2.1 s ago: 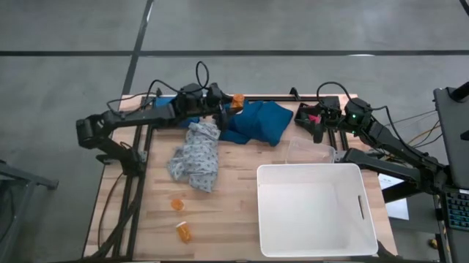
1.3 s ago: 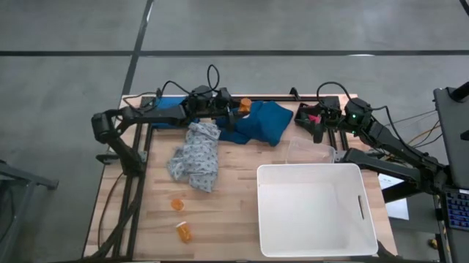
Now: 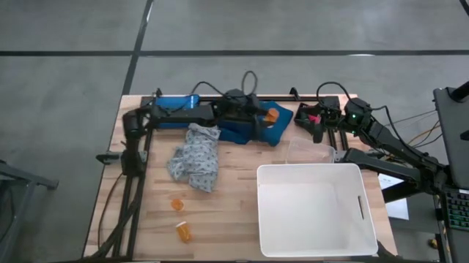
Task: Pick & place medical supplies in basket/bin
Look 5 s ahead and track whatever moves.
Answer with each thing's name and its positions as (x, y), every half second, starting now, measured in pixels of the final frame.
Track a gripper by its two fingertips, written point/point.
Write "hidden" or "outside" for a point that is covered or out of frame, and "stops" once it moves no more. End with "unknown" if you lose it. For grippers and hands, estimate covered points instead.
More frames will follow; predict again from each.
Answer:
orange pill bottle: (270, 117) (286, 132) (293, 142) (294, 148) (293, 153) (292, 153) (290, 155) (288, 156) stops
robot's left gripper: (274, 115)/(275, 123) (290, 133)/(290, 141) (298, 139)/(299, 147) (295, 146)/(296, 153) (294, 152)/(294, 160) (294, 152)/(294, 160) (293, 151)/(294, 160) (293, 150)/(294, 161) (292, 146)/(294, 157) (293, 141)/(295, 152) (290, 123)/(294, 134)

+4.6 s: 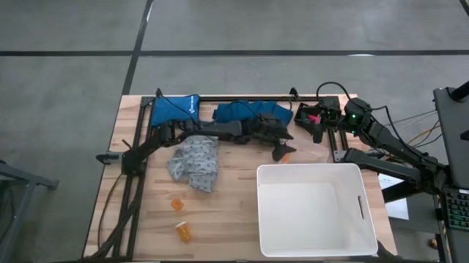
robot's left gripper: (293, 139)/(296, 150) (286, 123)/(289, 133) (251, 122)/(258, 133) (212, 152)/(218, 166) (180, 182)/(186, 196) (173, 196)/(179, 209) (175, 198)/(180, 210) (175, 198)/(180, 209) (176, 200)/(180, 208) (177, 203)/(181, 211) (177, 205)/(181, 212)

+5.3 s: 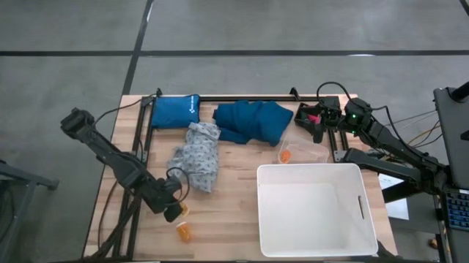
orange pill bottle: (181, 208) (189, 195) (195, 182) (198, 166) (202, 150) (205, 138) (207, 131) (208, 127) (208, 125) (209, 122) (212, 114)
robot's left gripper: (178, 203)/(182, 210) (185, 194)/(189, 199) (193, 177)/(196, 183) (195, 161)/(199, 169) (197, 149)/(201, 156) (200, 135)/(205, 141) (202, 128)/(208, 134) (202, 127)/(208, 133) (203, 124)/(209, 130) (204, 122)/(210, 128) (205, 114)/(211, 119)

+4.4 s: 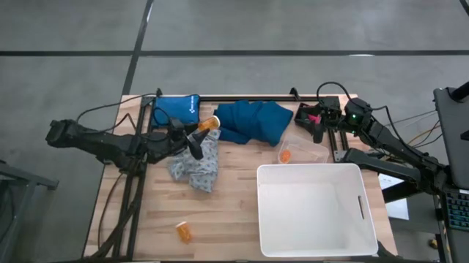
orange pill bottle: (209, 124) (212, 115) (215, 106) (220, 99) (235, 96) (247, 94) (256, 96) (262, 102) (268, 108) (276, 115) (287, 125)
robot's left gripper: (204, 123)/(210, 129) (205, 116)/(211, 121) (206, 104)/(211, 110) (216, 98)/(221, 104) (231, 96)/(236, 102) (242, 91)/(246, 98) (254, 92)/(256, 99) (262, 95)/(263, 102) (265, 102)/(267, 110) (270, 113)/(272, 120) (283, 123)/(284, 131)

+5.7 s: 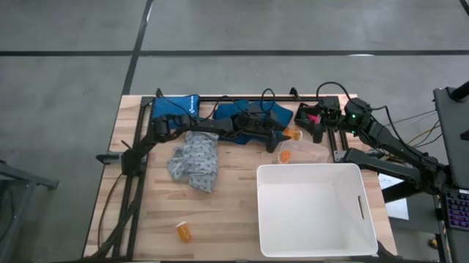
orange pill bottle: (292, 134) (291, 138) (290, 142) (297, 149) (305, 156) (308, 159) stops
robot's left gripper: (290, 131)/(291, 138) (288, 137)/(290, 144) (288, 141)/(289, 147) (288, 142)/(290, 151) (289, 142)/(290, 151) (290, 136)/(291, 145) (281, 128)/(283, 137) (263, 124)/(268, 133) (235, 136)/(244, 142) (209, 156)/(219, 163) (202, 174)/(212, 182)

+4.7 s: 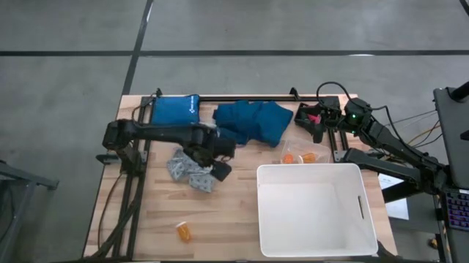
robot's left gripper: (206, 164)/(215, 171) (196, 182)/(207, 190) (189, 200)/(201, 203) (174, 224)/(187, 224) (171, 232)/(184, 231) (173, 234)/(186, 232) (178, 237)/(190, 234) stops

